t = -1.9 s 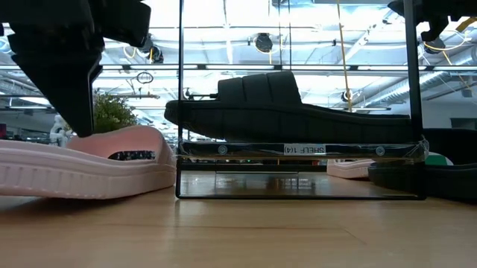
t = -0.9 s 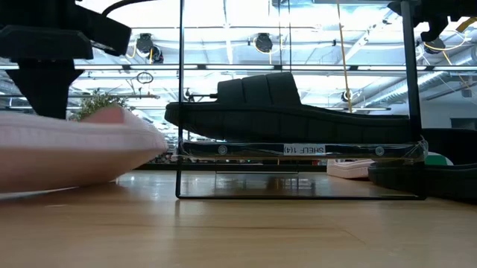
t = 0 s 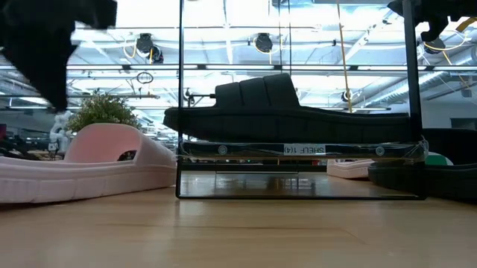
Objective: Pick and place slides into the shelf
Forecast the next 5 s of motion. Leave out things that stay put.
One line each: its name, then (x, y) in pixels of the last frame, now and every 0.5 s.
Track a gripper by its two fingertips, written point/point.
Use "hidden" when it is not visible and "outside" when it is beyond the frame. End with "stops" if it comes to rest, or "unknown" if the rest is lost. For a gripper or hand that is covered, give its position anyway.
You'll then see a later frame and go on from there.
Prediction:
pink slide sandal: (86, 166) (86, 166) (86, 166) (86, 166) (81, 158) (62, 148) (39, 134) (61, 102) (117, 52) (165, 15) (198, 19)
robot's left gripper: (60, 113)/(60, 113) (68, 85)/(71, 83) (91, 101)/(90, 101) (95, 124)/(92, 129) (98, 142)/(96, 151) (20, 146)/(20, 146) (2, 138)/(2, 138) (36, 104)/(36, 104) (114, 65)/(114, 65) (154, 37)/(154, 37) (200, 27)/(200, 27)
robot's right gripper: outside/(388, 6) outside/(388, 5) outside/(388, 6) outside/(388, 6) outside/(387, 7) outside/(387, 7) outside/(387, 6) outside/(388, 6) outside/(387, 5) outside outside

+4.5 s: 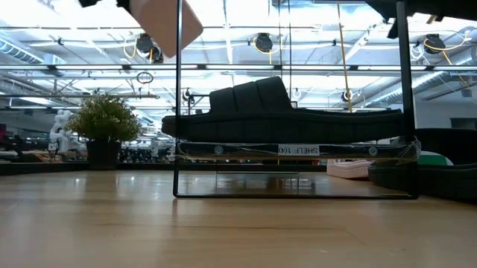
pink slide sandal: (165, 15) (198, 19) (231, 23) (247, 27) (250, 25) (254, 26) (256, 26) stops
robot's left gripper: (154, 37)/(154, 37) (200, 27)/(200, 27) (218, 40)/(218, 40) (232, 39)/(232, 39) (233, 36)/(233, 36) (238, 35)/(238, 35) stops
robot's right gripper: outside outside outside outside outside (261, 7)/(270, 2) (262, 9)/(271, 2) (262, 9)/(268, 3) (267, 11)/(269, 8) stops

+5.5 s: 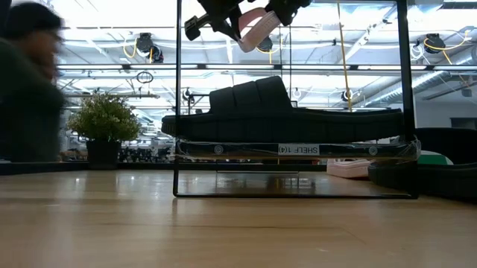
pink slide sandal: (258, 29) (258, 31) (257, 33) (255, 37) (253, 42) (252, 43) (253, 43) (260, 42) (266, 42) (277, 49) (286, 54)
robot's left gripper: (241, 36)/(241, 36) (240, 38)/(240, 38) (239, 39)/(239, 39) (237, 43)/(237, 43) (235, 44)/(235, 44) (233, 43)/(233, 43) (231, 41)/(231, 41) (245, 29)/(245, 29) (248, 28)/(249, 28) (267, 16)/(272, 11) (239, 32)/(245, 29)
robot's right gripper: (269, 12)/(270, 11) (267, 12)/(272, 6) (263, 12)/(267, 6) (263, 20)/(266, 13) (263, 28)/(266, 22) (263, 30)/(264, 27) (265, 35)/(267, 32) (270, 37)/(272, 34) (273, 35)/(273, 35) (282, 41)/(282, 41) (278, 39)/(278, 39)

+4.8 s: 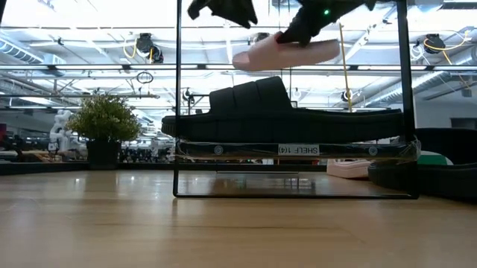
pink slide sandal: (285, 54) (287, 55) (265, 79) (253, 106) (250, 112) hidden hidden hidden hidden hidden hidden
robot's left gripper: (252, 25)/(257, 22) (220, 35)/(226, 32) (188, 48)/(194, 47) (184, 55)/(189, 56) stops
robot's right gripper: (279, 41)/(279, 41) (275, 46)/(275, 46) (253, 68)/(253, 68) (239, 99)/(239, 99) (239, 105)/(239, 105) (247, 116)/(247, 116) (248, 117)/(248, 117) (248, 118)/(248, 118) (251, 121)/(251, 121) stops

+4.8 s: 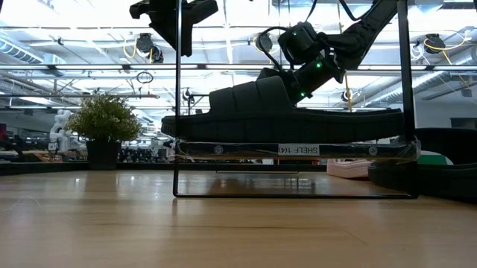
robot's left gripper: (185, 56)/(190, 57) (187, 56)/(192, 56) (187, 56)/(192, 56) (190, 55)/(195, 55) (190, 55)/(195, 55) (190, 55)/(195, 55) (190, 55)/(195, 55) (191, 51)/(197, 51) (194, 50)/(199, 50) stops
robot's right gripper: (252, 123)/(251, 120) (254, 124)/(252, 119) (253, 122)/(252, 116) (257, 124)/(255, 118) (259, 126)/(258, 120) (258, 125)/(257, 119) (262, 116)/(260, 110) (334, 116)/(330, 112) (369, 128)/(365, 125) (361, 135)/(358, 132) (361, 141)/(358, 137)

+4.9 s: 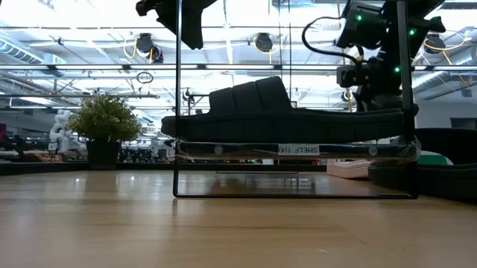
pink slide sandal: (365, 162) (365, 162) (364, 159) (361, 153) (349, 112) (333, 67) (321, 51) (306, 38) (286, 29) (277, 12) (272, 3)
robot's left gripper: (196, 49)/(201, 49) (196, 49)/(201, 49) (196, 49)/(201, 49) (196, 49)/(201, 49) (196, 49)/(201, 49) (182, 53)/(187, 54) (160, 53)/(163, 55) (167, 25)/(171, 24) outside outside outside
robot's right gripper: (358, 136)/(355, 132) (361, 148)/(358, 143) (358, 151)/(357, 148) (361, 145)/(361, 145) (344, 107)/(344, 107) (323, 46)/(323, 46) (304, 24)/(304, 24) (280, 28)/(280, 28) (262, 20)/(262, 20) outside outside

